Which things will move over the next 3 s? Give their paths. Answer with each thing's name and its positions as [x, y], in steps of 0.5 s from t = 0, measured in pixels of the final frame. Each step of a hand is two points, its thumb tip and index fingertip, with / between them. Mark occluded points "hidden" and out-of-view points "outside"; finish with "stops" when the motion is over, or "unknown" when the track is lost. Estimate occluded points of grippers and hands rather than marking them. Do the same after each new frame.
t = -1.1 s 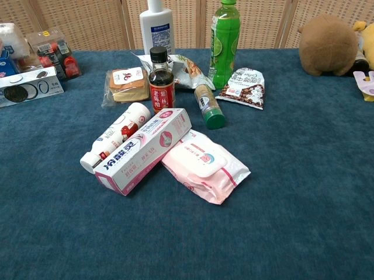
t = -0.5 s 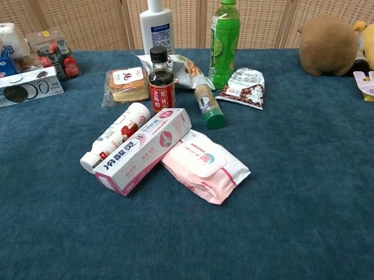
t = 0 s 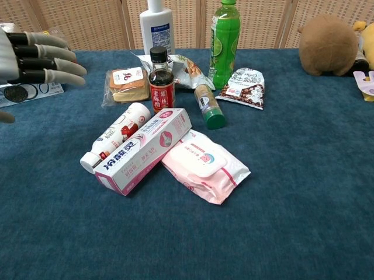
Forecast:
white drink bottle with red label: [117, 137] [117, 137] [118, 138] [119, 139] [118, 141] [111, 142] [92, 107]
pink and white toothpaste box: [143, 150] [143, 150] [143, 150] [143, 150] [147, 151] [150, 151] [151, 151]
five-fingered robot hand: [13, 119]/[84, 82] [53, 130]/[123, 107] [70, 136]/[140, 118] [77, 138]/[146, 120] [92, 139]/[153, 122] [97, 134]/[139, 123] [74, 98]/[102, 85]

